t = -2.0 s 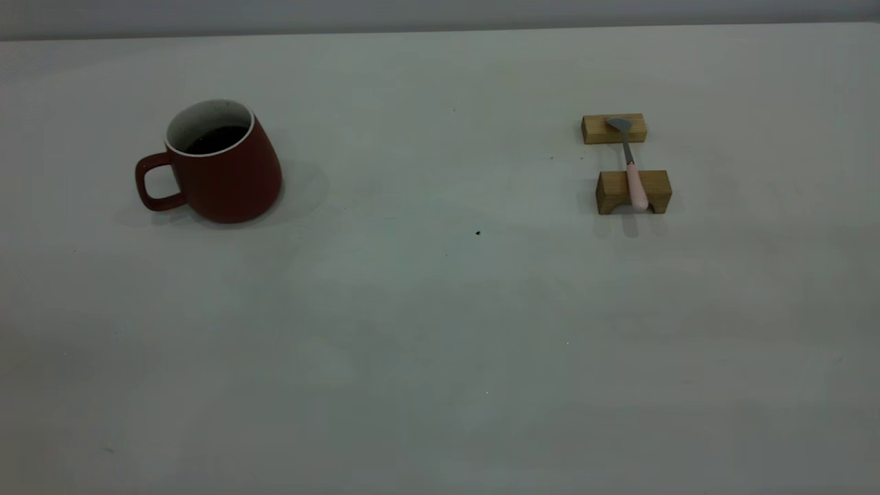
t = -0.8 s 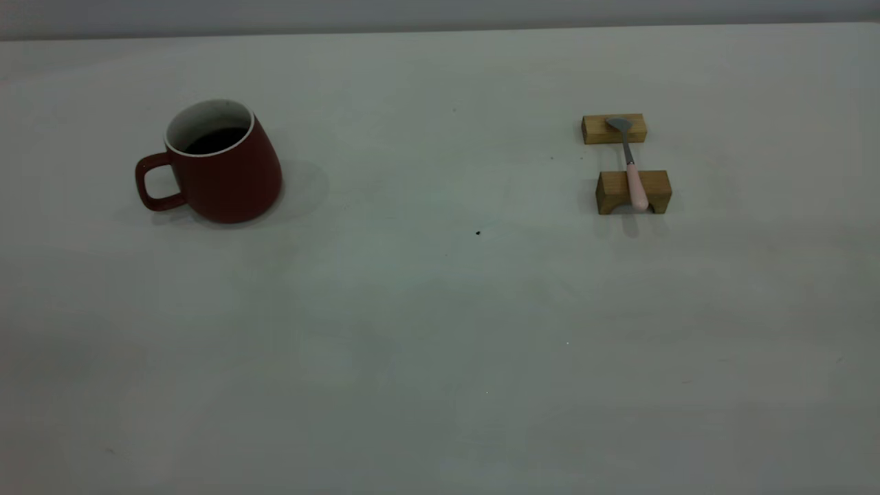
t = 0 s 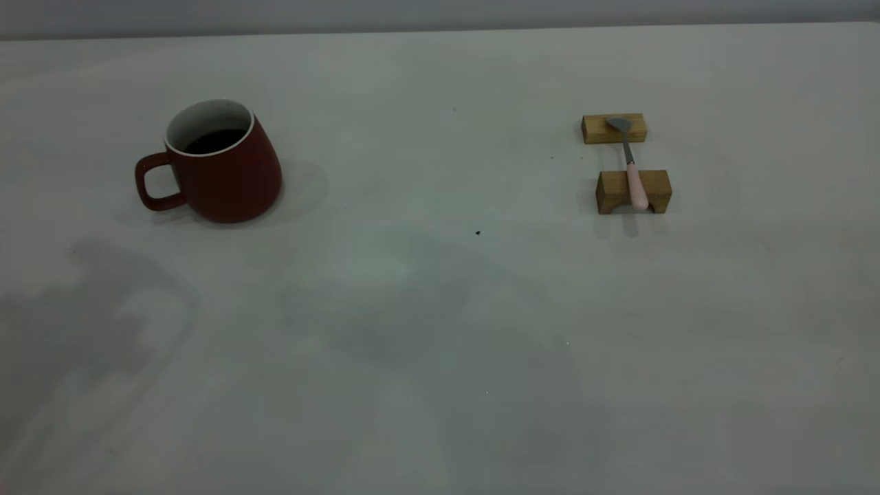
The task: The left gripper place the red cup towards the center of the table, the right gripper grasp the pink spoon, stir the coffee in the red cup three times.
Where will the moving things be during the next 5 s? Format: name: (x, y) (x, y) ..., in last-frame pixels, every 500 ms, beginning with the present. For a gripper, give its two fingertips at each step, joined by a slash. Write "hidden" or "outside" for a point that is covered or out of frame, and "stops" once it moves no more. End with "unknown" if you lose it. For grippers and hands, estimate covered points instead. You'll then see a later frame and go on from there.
red cup: (214, 162) (214, 162) (215, 162) (216, 161) (242, 164) (316, 170) (379, 167) (393, 164) stops
robot's left gripper: outside (102, 111)/(135, 148) (129, 129)/(148, 169) (152, 162)/(165, 196) (169, 174)/(174, 187) (258, 177)/(262, 192) (331, 172)/(335, 186) (348, 166)/(353, 183) (348, 139)/(362, 185) outside outside

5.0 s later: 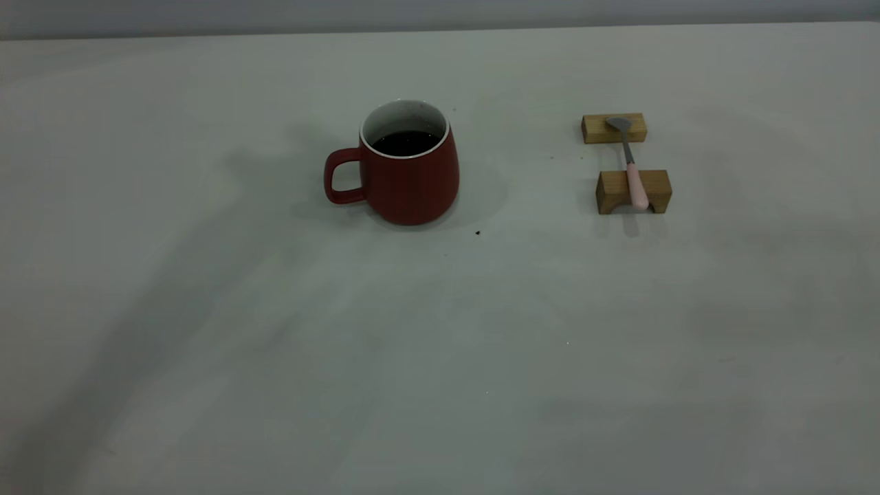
robot's right gripper: outside outside outside outside outside outside outside (763, 94)/(836, 105) (621, 170)/(681, 170) (616, 197)/(672, 192) (624, 208)/(679, 201)

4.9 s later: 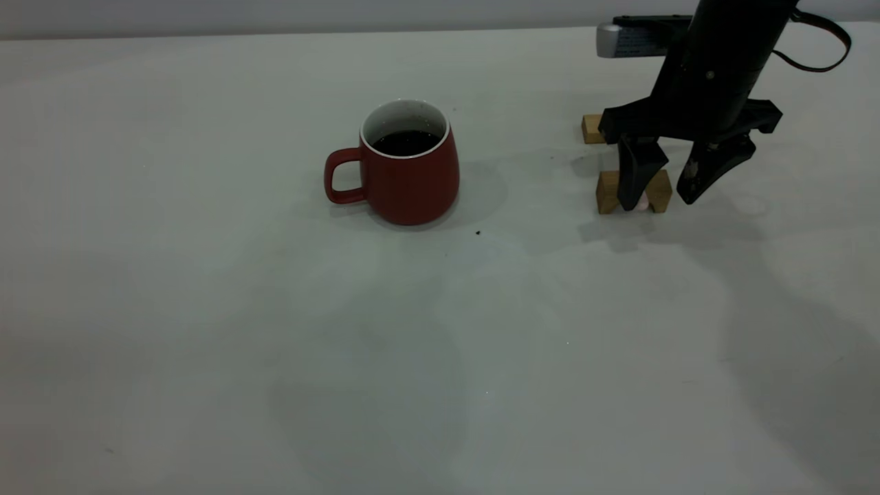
pink-handled spoon: (630, 164) hidden (637, 109) hidden (391, 34) (377, 106) (404, 114) (405, 119) (401, 120) (387, 120) (380, 128)
robot's right gripper: (624, 208)/(680, 201) (626, 220)/(672, 215) (649, 165)/(663, 163) outside outside (334, 62)/(331, 75) (360, 60)/(357, 71) (332, 51)/(330, 64) (338, 73)/(335, 84) (364, 76)/(361, 87) (328, 78)/(327, 91)

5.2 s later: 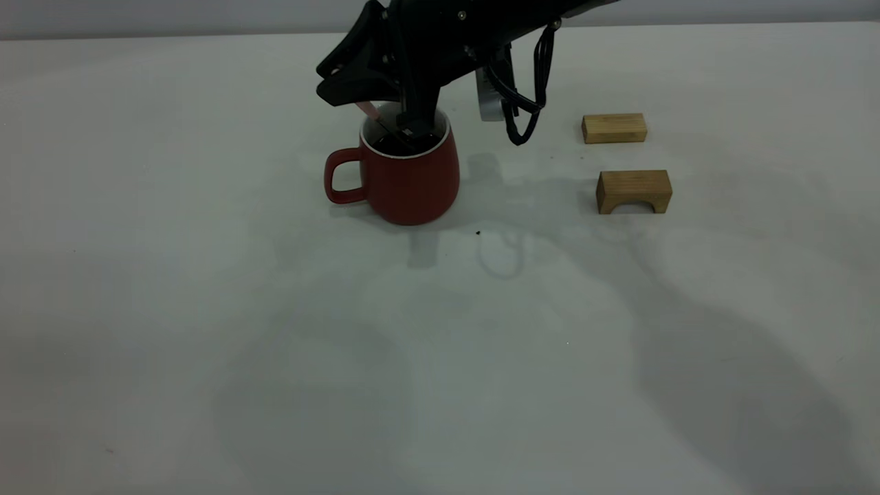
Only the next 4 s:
robot's right gripper: (330, 86)/(330, 99) (346, 92)/(347, 111) (361, 51)/(394, 109) outside outside outside outside outside unknown

